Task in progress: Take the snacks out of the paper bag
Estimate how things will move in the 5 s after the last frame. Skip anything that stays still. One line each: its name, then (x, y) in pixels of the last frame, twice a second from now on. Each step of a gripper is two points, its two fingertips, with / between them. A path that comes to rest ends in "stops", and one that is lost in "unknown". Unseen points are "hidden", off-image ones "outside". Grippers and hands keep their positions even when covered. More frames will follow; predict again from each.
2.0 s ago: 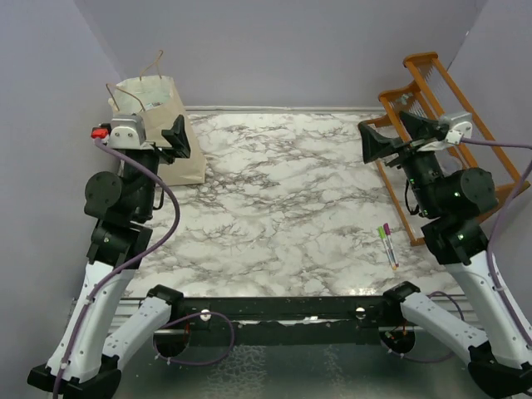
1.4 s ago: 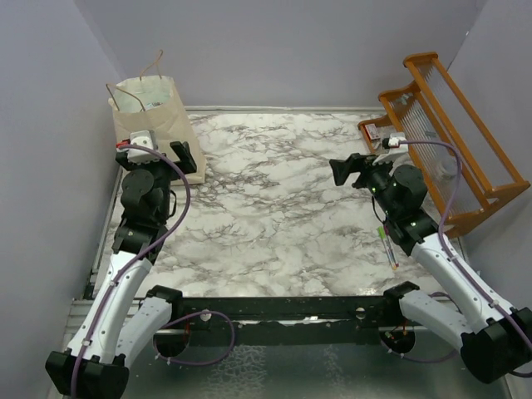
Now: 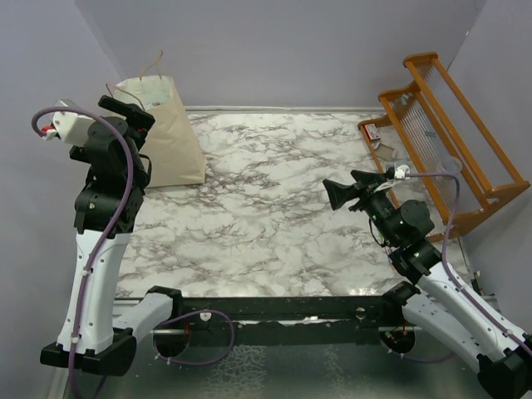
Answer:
beige paper bag: (161, 137) (161, 137) (161, 137) (162, 141) (164, 145) (168, 155) (176, 171) (188, 188) (191, 191) (191, 191) (194, 188)
teal snack packet: hidden hidden hidden hidden hidden (159, 136) (167, 156) (175, 176) (177, 180) (177, 180) (186, 176)
green chip bag: hidden hidden hidden hidden hidden hidden (188, 188) (185, 204) (185, 209) (185, 209) (182, 198)
brown snack bag: hidden hidden hidden hidden hidden hidden (185, 175) (189, 190) (190, 194) (190, 194) hidden
purple snack packet: hidden hidden hidden hidden hidden hidden (155, 158) (165, 168) (168, 170) (168, 170) (186, 166)
robot's left gripper: (114, 135)/(132, 105) (119, 110)/(131, 77) (111, 100)/(118, 82) (115, 80)/(115, 79) (135, 99)/(135, 99) (158, 141)/(158, 141) (193, 183)/(193, 183) (173, 209)/(173, 209) (170, 214)/(170, 214) (170, 215)/(170, 215) (150, 190)/(150, 190)
robot's right gripper: (328, 177)/(353, 169) (334, 175)/(360, 168) (336, 173)/(362, 168) (334, 174)/(361, 169) (330, 176)/(358, 171) (309, 173)/(334, 165) (264, 155)/(282, 144) (213, 138)/(230, 125) (185, 127)/(199, 118) (169, 117)/(178, 109) (184, 109)/(184, 109)

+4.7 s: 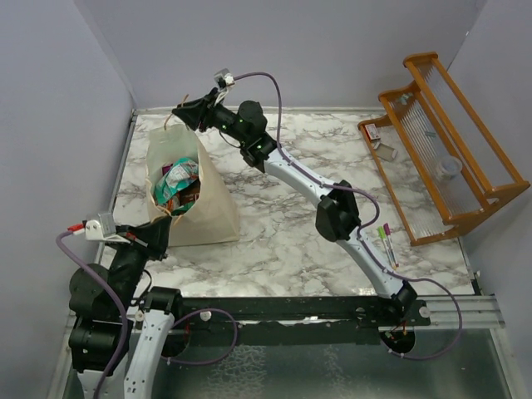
beige paper bag: (191, 191) (196, 186) (200, 181) (193, 164) (202, 174) (213, 185) (221, 194) stops
teal snack packet: (177, 180) (190, 174) (204, 168) (208, 156) (221, 171) (232, 184) (238, 192) stops
orange snack packet: (175, 198) hidden hidden (187, 155) (202, 162) (215, 168) (222, 171) (223, 173) (224, 173) (226, 174) (229, 174)
green chip bag: (185, 209) (181, 193) (178, 177) (171, 151) (187, 160) (202, 169) (211, 176) (213, 177) (213, 177) stops
brown snack bag: (190, 194) hidden hidden hidden hidden (211, 190) (217, 194) (219, 195) stops
purple snack packet: (168, 170) (196, 164) (224, 158) (232, 158) (235, 185) (241, 203) (248, 204) (248, 205) (248, 205) hidden hidden
robot's left gripper: (168, 213)/(168, 213) (144, 173)/(144, 173) (148, 121)/(148, 121) (143, 84)/(143, 84) (171, 91)/(171, 91) (209, 108)/(209, 108) (215, 121)/(215, 121) (215, 123)/(215, 123) stops
robot's right gripper: (172, 111)/(175, 109) (197, 114)/(197, 114) (222, 127)/(222, 127) (233, 141)/(233, 141) (232, 167)/(232, 167) (261, 197)/(263, 195) (289, 205)/(311, 192) (271, 186)/(289, 174) (238, 197)/(249, 189) (231, 204)/(250, 195) (234, 205)/(249, 198)

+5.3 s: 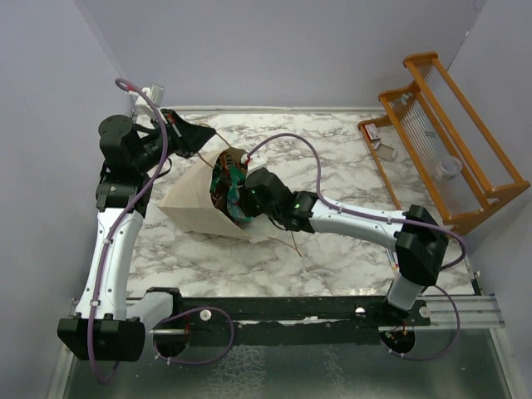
teal snack packet: (239, 195) (237, 188) (248, 180) (309, 173) (341, 177) (344, 188) (347, 195) stops
orange snack packet: (229, 174) (229, 175) (232, 175) (234, 178) (236, 180) (238, 182) (239, 184) (239, 184) (239, 184) hidden hidden
brown snack bag: (222, 198) (224, 199) (227, 200) (228, 201) (230, 202) (232, 203) stops
robot's left gripper: (214, 128)/(214, 128) (211, 131)/(211, 131) (214, 133)/(214, 133) (214, 133)/(215, 133) (212, 133)/(213, 133) (219, 142)/(219, 142) (222, 146)/(223, 146) stops
robot's right gripper: (240, 201)/(244, 199) (241, 193)/(241, 193) (255, 186)/(255, 185) (327, 175)/(328, 174) (353, 185)/(353, 185) (336, 193)/(351, 193) (303, 182)/(323, 176) (253, 218)/(263, 197) (238, 198)/(248, 179) (227, 178)/(236, 164) (232, 172)/(236, 167)

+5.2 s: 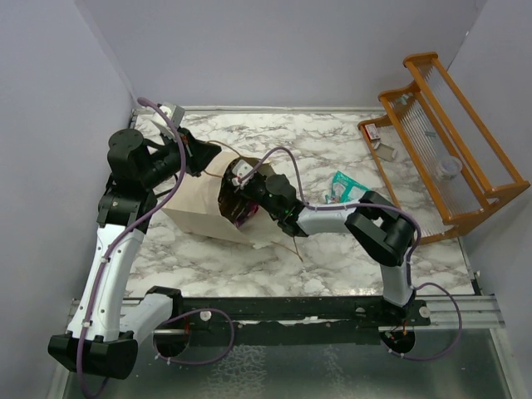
orange snack packet: hidden hidden (262, 189) (300, 181) (345, 172) (347, 176) (349, 181) hidden hidden (349, 181) (349, 181)
robot's right gripper: (233, 168)/(233, 168) (235, 174)/(235, 174) (259, 187)/(259, 187) (304, 174)/(304, 174) (358, 159)/(358, 159) (367, 163)/(367, 163) (334, 177)/(334, 177) (327, 173)/(340, 170) (288, 184)/(298, 178) (278, 194)/(284, 187) (244, 198)/(251, 193)

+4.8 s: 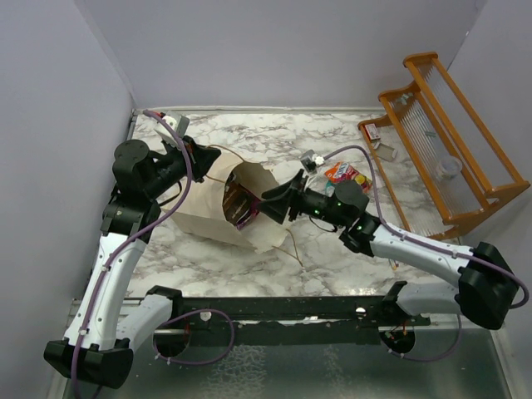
green chip bag: (231, 184) hidden hidden hidden hidden hidden (248, 192) (280, 191) (293, 175) (306, 159) (319, 152)
robot's left gripper: (220, 149)/(220, 149) (220, 148)/(220, 148) (220, 148)/(220, 148) (220, 148)/(220, 148) (214, 148)/(214, 148) (207, 145)/(207, 145) stops
robot's right gripper: (257, 202)/(263, 193) (236, 189)/(245, 188) (221, 186)/(231, 187) (221, 186)/(222, 186) (234, 188)/(234, 188) (241, 180)/(241, 180) (260, 180)/(260, 180) (300, 171)/(300, 171) (344, 150)/(344, 150) (336, 124)/(336, 124) (338, 132)/(338, 132)

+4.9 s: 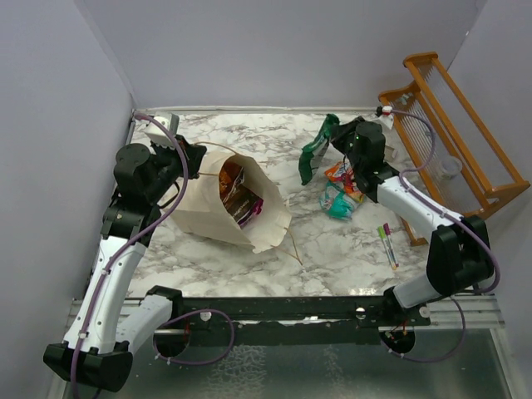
green chip bag: (317, 150) (326, 160) (336, 170) (341, 175) stops
red Doritos bag: (228, 184) (228, 184) (229, 184) (229, 185) (229, 185) (229, 185) (229, 185) (229, 185) (230, 185) (233, 187) (247, 193)
robot's right gripper: (334, 126)/(334, 126) (360, 167)/(360, 167) (373, 180)/(374, 182) (357, 158)/(365, 161) (274, 188)/(279, 184) (240, 201)/(247, 199) (230, 193)/(240, 194) (220, 185)/(230, 187) (227, 188)/(227, 188) (232, 185)/(232, 185) (248, 182)/(248, 182)

